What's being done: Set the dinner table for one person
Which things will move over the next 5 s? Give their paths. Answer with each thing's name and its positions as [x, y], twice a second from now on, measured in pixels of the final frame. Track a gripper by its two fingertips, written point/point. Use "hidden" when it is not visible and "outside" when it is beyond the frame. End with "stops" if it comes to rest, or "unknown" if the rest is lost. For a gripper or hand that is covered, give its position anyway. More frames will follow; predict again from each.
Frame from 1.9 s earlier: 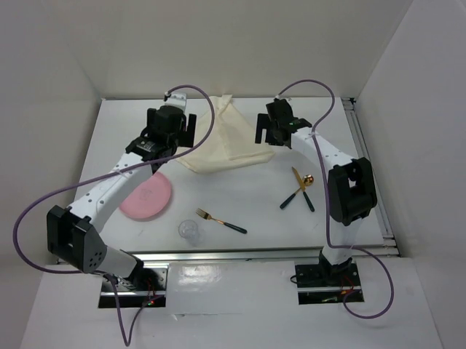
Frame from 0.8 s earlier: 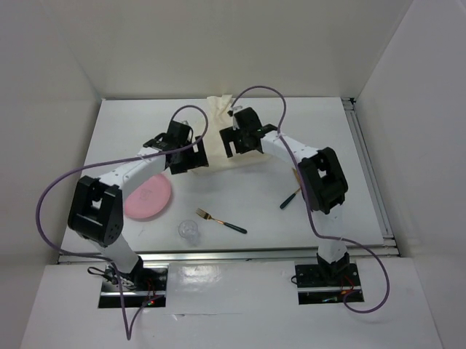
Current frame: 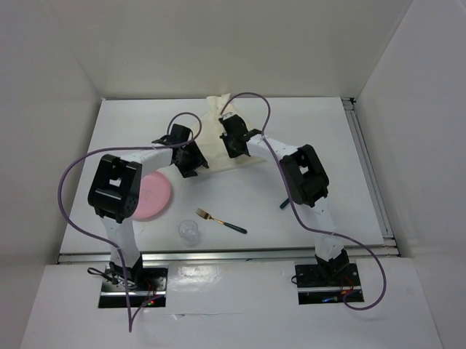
cream cloth placemat: [224, 140] [222, 139] [218, 133] [219, 131] [233, 143] [233, 145] [233, 145] [234, 142] [231, 138] [228, 148] [226, 157]
robot's left gripper: [197, 174]/[208, 167] [193, 155]/[193, 155] [160, 115]/[160, 115] [170, 108]/[170, 108] [168, 136]/[184, 128] [165, 162]/[181, 155] [178, 181]/[194, 173] [187, 165]/[187, 165] [183, 130]/[183, 130] [172, 148]/[188, 143] [171, 185]/[183, 181]
robot's right gripper: [232, 153]/[233, 153] [234, 133]/[234, 133] [271, 94]/[271, 94] [277, 95]/[277, 95] [273, 141]/[292, 146] [278, 150]/[292, 155] [282, 175]/[294, 183] [284, 173]/[284, 173] [289, 137]/[289, 137] [286, 153]/[286, 153] [285, 159]/[285, 159]

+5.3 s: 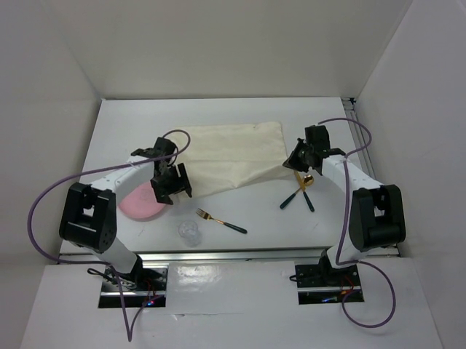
cream cloth placemat: [226, 158] [228, 156] [235, 150] [230, 144] [229, 151] [229, 143] [231, 135] [231, 127] [227, 130] [228, 150] [228, 151]
robot's left gripper: [172, 203]/[190, 195] [179, 198]/[192, 192] [190, 163]/[190, 163] [174, 133]/[174, 133] [160, 115]/[160, 115] [157, 113]/[157, 113] [159, 105]/[159, 105] [171, 87]/[171, 87] [167, 148]/[175, 144] [175, 147]/[175, 147] [186, 167]/[186, 167]
robot's right gripper: [285, 165]/[285, 165] [285, 166]/[285, 166] [286, 160]/[286, 160] [292, 140]/[292, 140] [305, 115]/[305, 115] [307, 100]/[307, 100] [302, 89]/[302, 89] [289, 65]/[289, 65] [279, 137]/[285, 140] [281, 158]/[281, 158] [269, 166]/[269, 166]

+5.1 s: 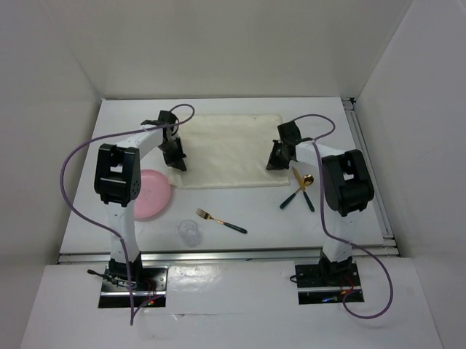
pink plate: [144, 194] [144, 194] [144, 194] [144, 194] [143, 193] [145, 174] [160, 147] [209, 147] [223, 152] [228, 152] [229, 152]
robot's left gripper: [185, 170]/[185, 170] [182, 177]/[182, 177] [157, 169]/[170, 164] [130, 187]/[147, 176] [148, 178]/[162, 170] [145, 166]/[145, 166] [189, 126]/[189, 126] [232, 137]/[232, 137] [243, 143]/[243, 143] [249, 153]/[264, 152] [247, 155]/[262, 155]
robot's right gripper: [268, 169]/[268, 169] [270, 176]/[270, 176] [268, 169]/[273, 170] [257, 159]/[269, 162] [256, 160]/[271, 164] [257, 161]/[273, 164] [261, 158]/[279, 162] [281, 163]/[299, 171] [288, 183]/[305, 193] [290, 197]/[303, 206] [305, 194]/[320, 202]

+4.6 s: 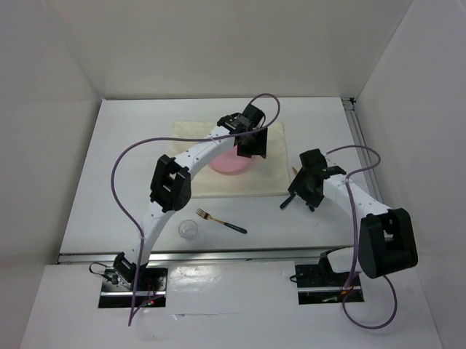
gold knife with dark handle: [303, 189] [303, 189] [306, 188] [305, 169] [273, 154] [265, 159] stops
gold spoon with dark handle: [297, 191] [297, 191] [299, 190] [300, 190] [300, 190] [300, 190] [300, 190] [300, 190] [299, 189] [299, 187] [299, 169]
robot's left gripper: [250, 156]/[265, 156] [245, 152]/[261, 152] [239, 154]/[255, 154] [236, 153]/[252, 153] [193, 142]/[211, 139] [186, 150]/[204, 148] [185, 151]/[203, 149] [181, 161]/[199, 159] stops
robot's right gripper: [293, 193]/[307, 203] [304, 194]/[318, 201] [304, 194]/[308, 196] [305, 183]/[308, 184] [266, 159]/[269, 160] [259, 166]/[262, 166] [259, 160]/[269, 162] [283, 189]/[292, 194] [280, 194]/[288, 198] [286, 199]/[293, 202] [296, 196]/[300, 198]

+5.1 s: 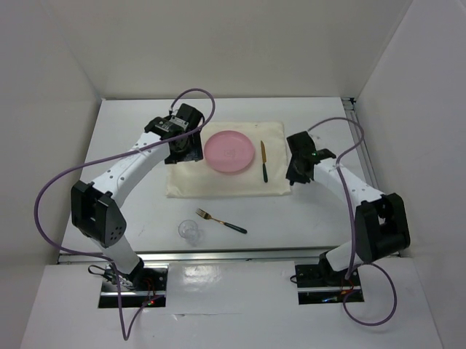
gold spoon with dark handle: [299, 164] [274, 156] [270, 161] stops
clear drinking glass: [189, 231] [189, 231] [189, 231] [189, 231] [189, 231] [192, 216] [243, 149] [268, 128] [272, 126] stops
robot's left gripper: [176, 162]/[196, 159] [174, 162]/[194, 159] [174, 162]/[194, 159] [143, 149]/[167, 139] [130, 147]/[154, 135] [131, 149]/[154, 137] [165, 172]/[188, 167] [208, 203]/[229, 199] [218, 217]/[241, 214] [222, 224]/[241, 218] [227, 229]/[230, 228]
robot's right gripper: [291, 179]/[295, 180] [270, 175]/[274, 175] [268, 172]/[277, 172] [201, 196]/[219, 189] [187, 232]/[196, 224] [196, 208]/[196, 208] [271, 116]/[271, 116] [276, 124]/[276, 124] [265, 124]/[285, 128] [268, 107]/[290, 112] [271, 112]/[293, 117]

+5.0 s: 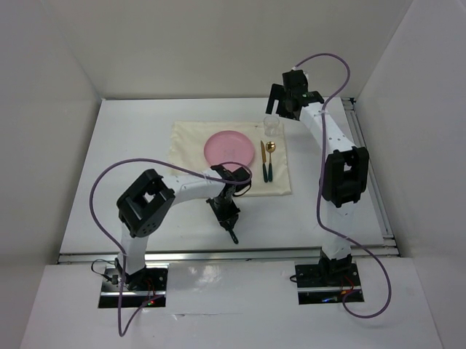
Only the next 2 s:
gold fork with dark handle: [224, 220] [211, 215] [191, 158] [188, 158] [187, 159]
robot's left gripper: [227, 229]/[230, 228] [214, 226]/[214, 226] [192, 163]/[192, 163] [191, 167]/[191, 167] [182, 165]/[199, 166]
robot's right gripper: [271, 112]/[293, 117] [275, 113]/[297, 118] [282, 130]/[304, 136] [286, 146]/[308, 153] [290, 146]/[314, 154]

